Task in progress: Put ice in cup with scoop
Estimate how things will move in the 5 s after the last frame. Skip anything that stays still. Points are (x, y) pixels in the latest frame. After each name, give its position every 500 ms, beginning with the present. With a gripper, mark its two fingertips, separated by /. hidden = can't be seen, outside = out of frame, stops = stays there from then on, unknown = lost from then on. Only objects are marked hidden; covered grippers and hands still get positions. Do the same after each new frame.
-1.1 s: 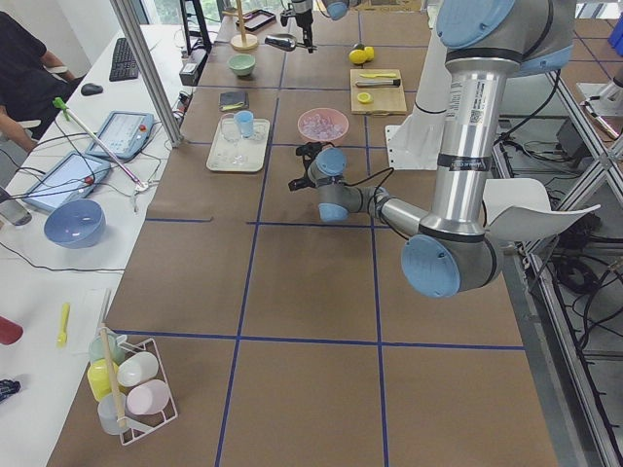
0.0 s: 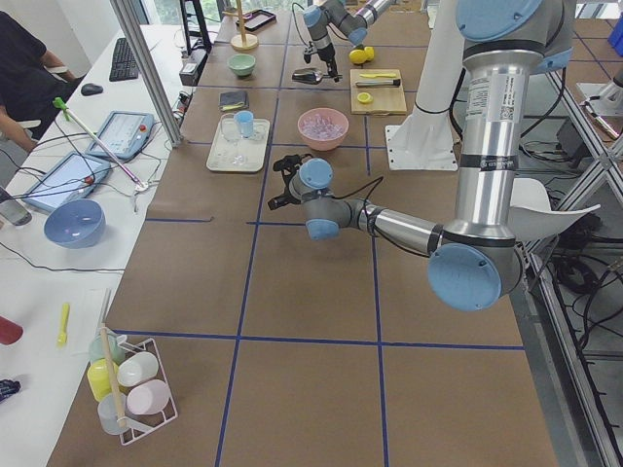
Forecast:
robot's left gripper: (275, 205)/(298, 196) (274, 206)/(297, 197) (269, 209)/(292, 199) (248, 229)/(270, 214) (233, 263)/(253, 239) (256, 300)/(267, 269) (269, 314)/(277, 282) (255, 309)/(266, 277) (248, 304)/(259, 273) stops
robot's right gripper: (341, 83)/(341, 81) (342, 86)/(342, 82) (338, 84)/(339, 74) (321, 65)/(325, 55) (315, 47)/(318, 38) (316, 35)/(316, 26) (314, 27)/(315, 17) (312, 25)/(314, 16) stops

